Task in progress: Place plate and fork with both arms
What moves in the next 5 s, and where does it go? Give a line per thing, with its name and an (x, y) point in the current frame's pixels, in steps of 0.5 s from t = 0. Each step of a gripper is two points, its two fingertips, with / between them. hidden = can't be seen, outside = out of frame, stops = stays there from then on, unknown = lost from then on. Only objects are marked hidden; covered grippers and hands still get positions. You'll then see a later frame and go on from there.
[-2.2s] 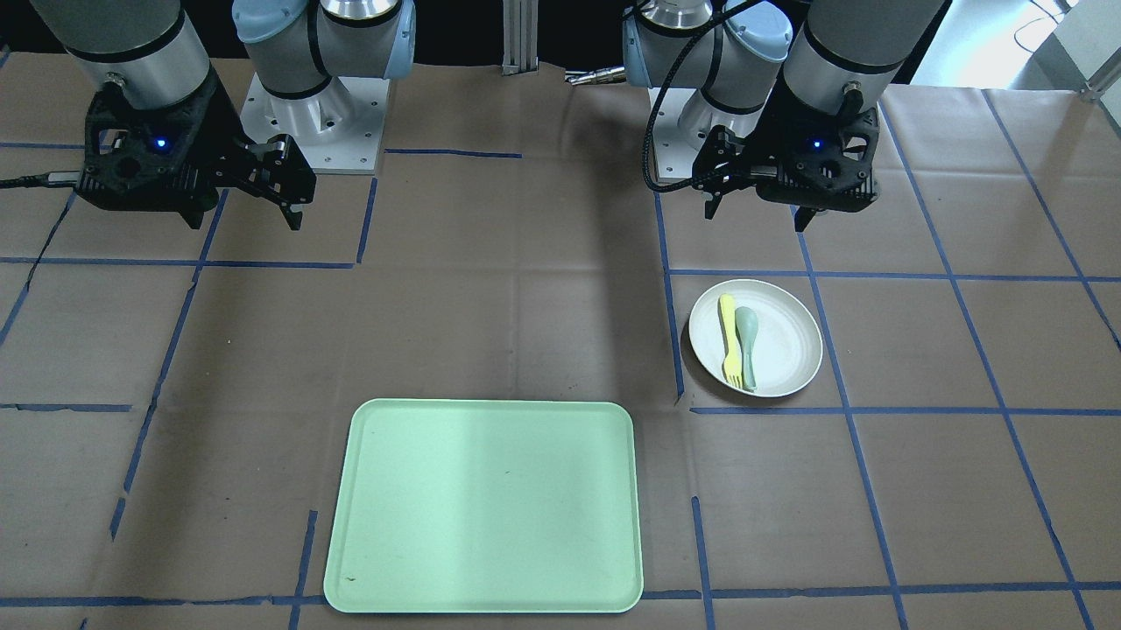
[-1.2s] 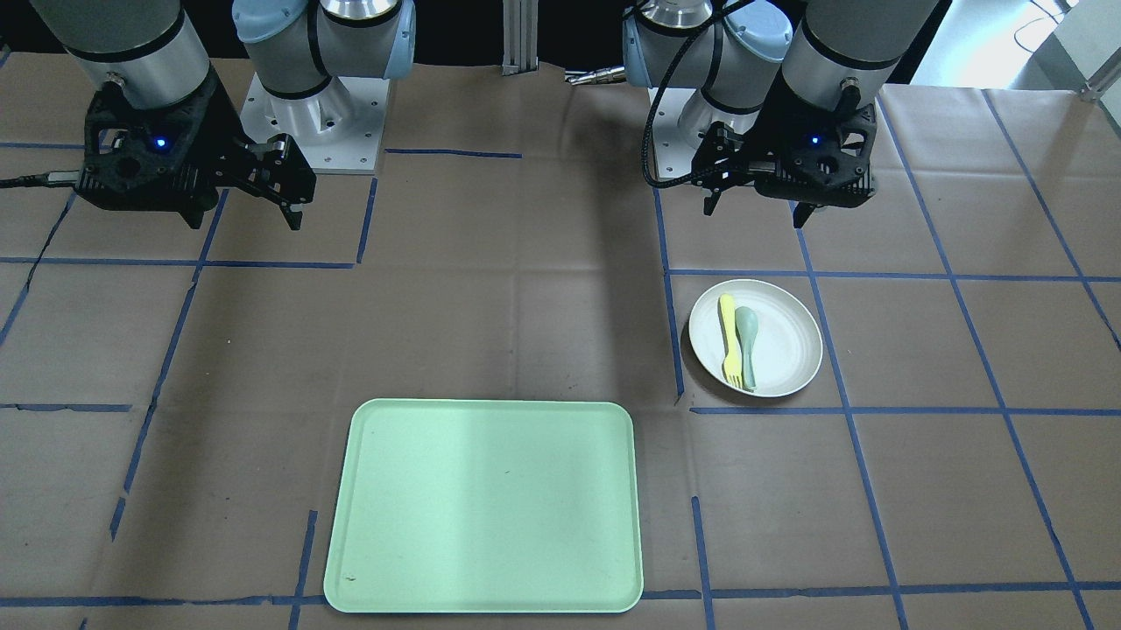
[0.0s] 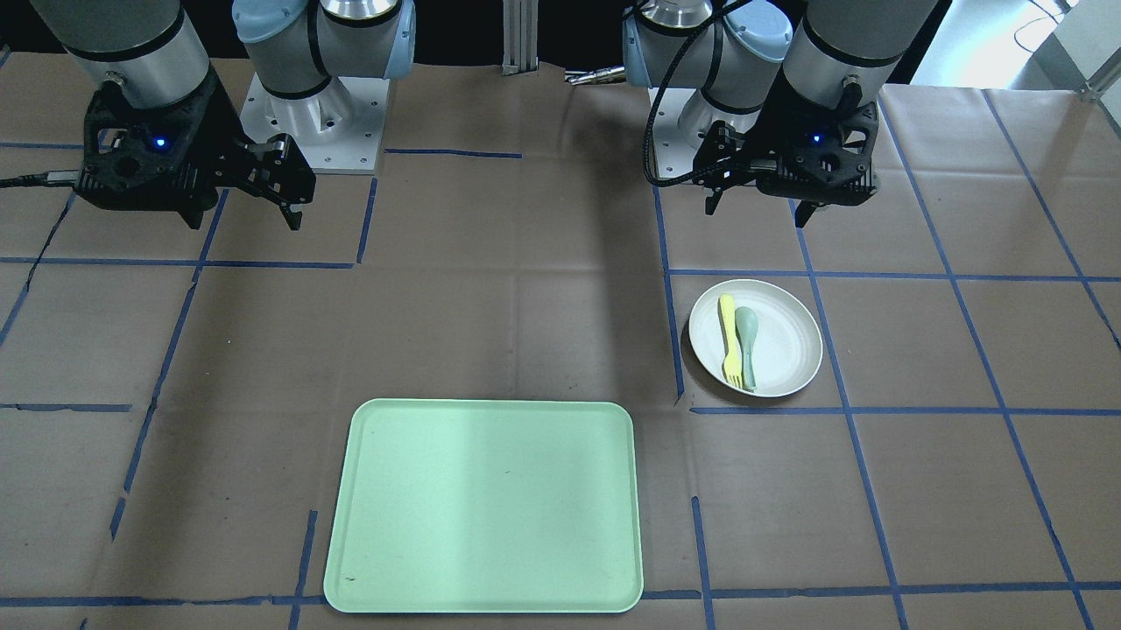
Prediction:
robot's left gripper: (793, 222)/(712, 211) (794, 222)/(713, 210) (799, 219)/(719, 207) (820, 225)/(742, 216) (859, 270)/(792, 265) (881, 338)/(821, 328) (863, 346)/(809, 335) (848, 344)/(801, 335) (838, 347)/(794, 340) (831, 349)/(795, 344) (817, 347)/(809, 346)

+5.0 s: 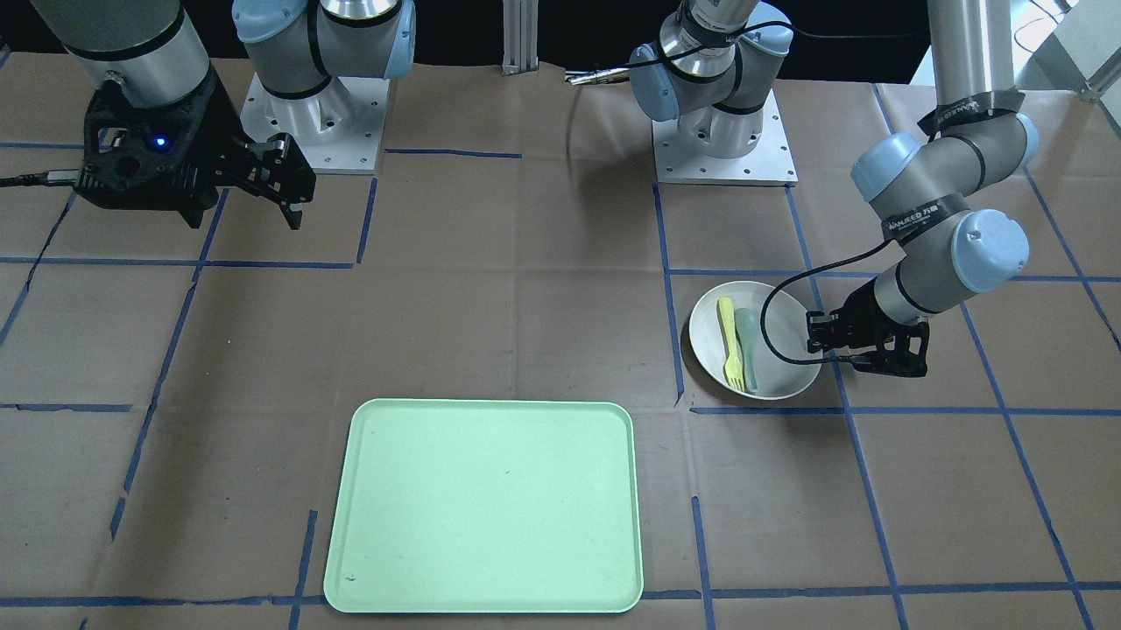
white round plate: (755, 340) (745, 350) (735, 360) (725, 371) (687, 394) (605, 454) (550, 492) (529, 505) (508, 517) stops
yellow plastic fork: (730, 345) (721, 357) (711, 369) (701, 381) (661, 405) (580, 463) (526, 501) (505, 512) (484, 524) stops
grey-green spoon: (748, 348) (738, 359) (728, 370) (718, 381) (678, 405) (599, 463) (546, 501) (526, 512) (506, 524) stops
robot's left gripper: (817, 347)/(808, 346) (817, 348)/(814, 348) (806, 356)/(804, 355) (789, 366)/(787, 365) (744, 392)/(741, 392) (671, 447)/(668, 447) (625, 492)/(622, 492) (593, 503)/(590, 503) (584, 509)/(581, 509) (588, 509)/(571, 508) (642, 463)/(583, 460)

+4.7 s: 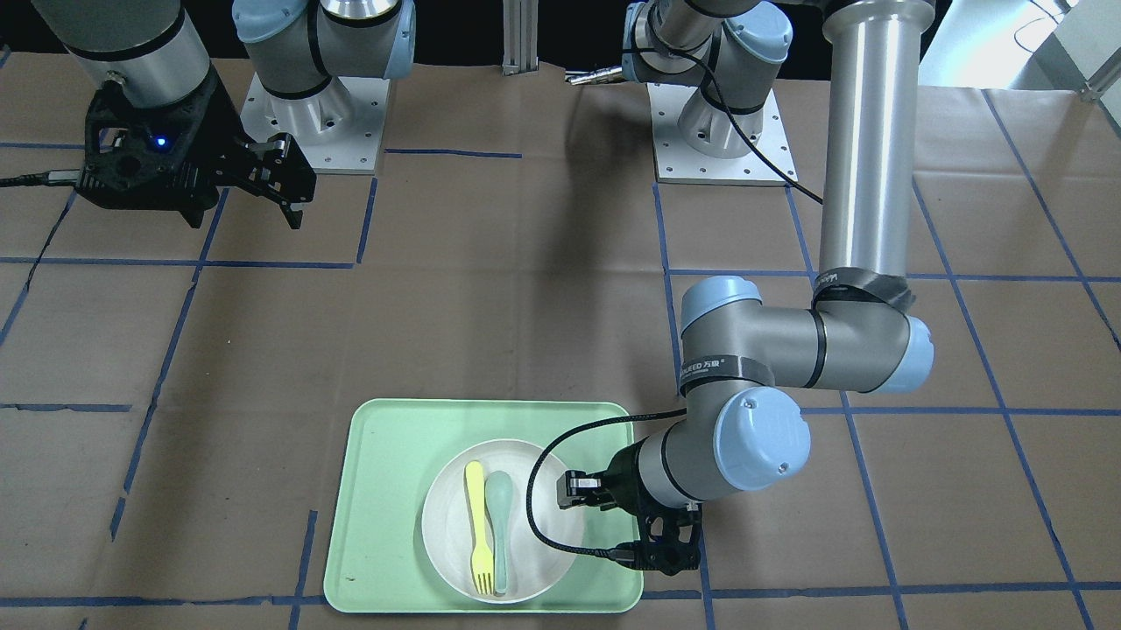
robot's left gripper: (598, 502)/(567, 500) (678, 429)/(608, 425) (749, 286)/(669, 278) (783, 201)/(705, 193) (787, 205)/(710, 199) (772, 209)/(693, 200) (768, 209)/(689, 199) (770, 216)/(690, 206) stops
robot's right gripper: (297, 229)/(207, 228) (299, 232)/(208, 231) (306, 260)/(216, 259) (331, 318)/(242, 316) (406, 388)/(319, 385) (477, 463)/(395, 460) (489, 495)/(425, 491) (487, 504)/(444, 502) (501, 515)/(462, 514) (496, 516)/(462, 515) (490, 514)/(458, 513)

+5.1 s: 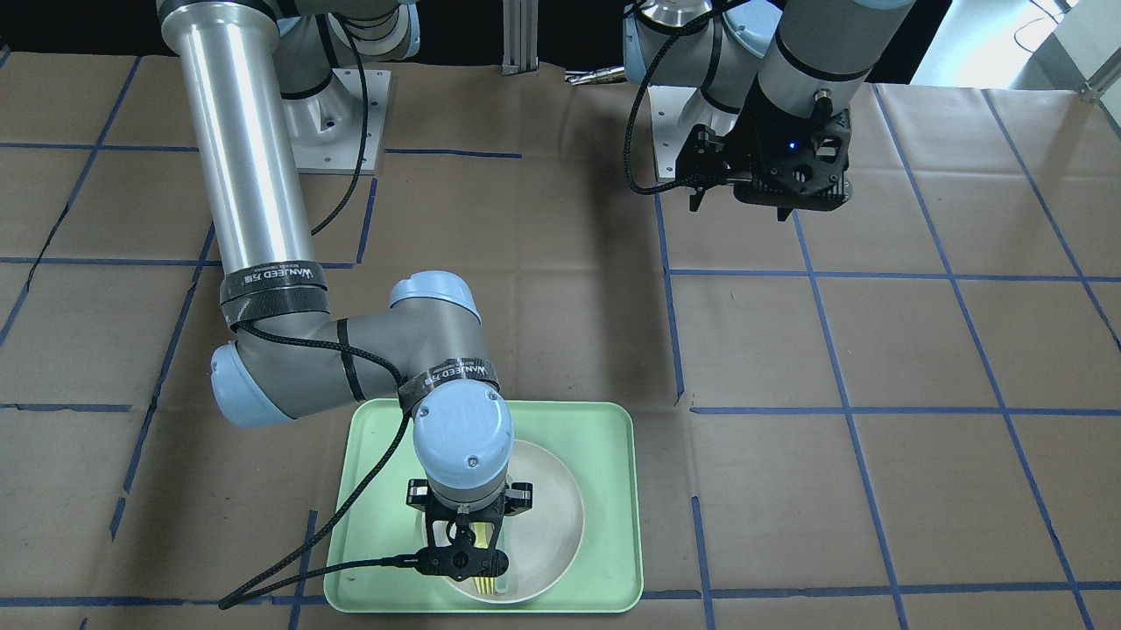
yellow plastic fork: (482, 527) (482, 527) (482, 527) (480, 526) (476, 525) (471, 524) (434, 513) (388, 499) (381, 505) (381, 515) (382, 523)
robot's right gripper: (490, 514)/(458, 512) (491, 513)/(460, 512) (491, 514)/(461, 512) (488, 513)/(464, 513) (483, 514)/(470, 513) (485, 507)/(472, 506) (445, 483)/(431, 482) (401, 481)/(387, 479) (392, 493)/(378, 491) (393, 508)/(381, 507) (402, 508)/(359, 503)

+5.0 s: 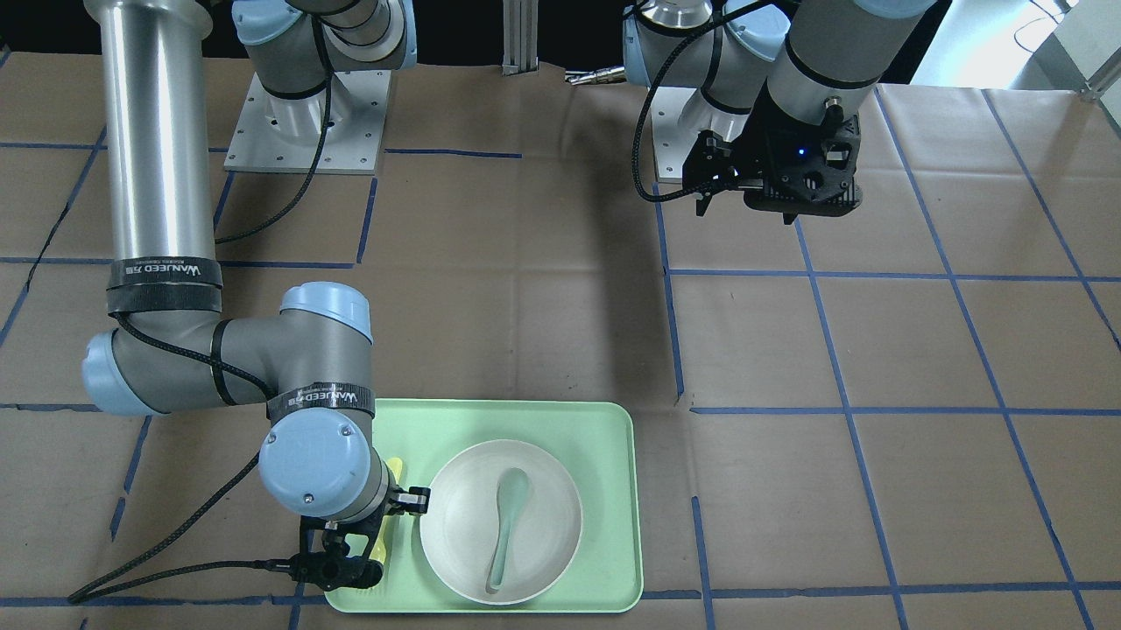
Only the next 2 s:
robot's right gripper: (400, 508)/(363, 503) (396, 480)/(322, 475) (337, 386)/(255, 384) (311, 277)/(226, 273) (294, 245)/(207, 240)

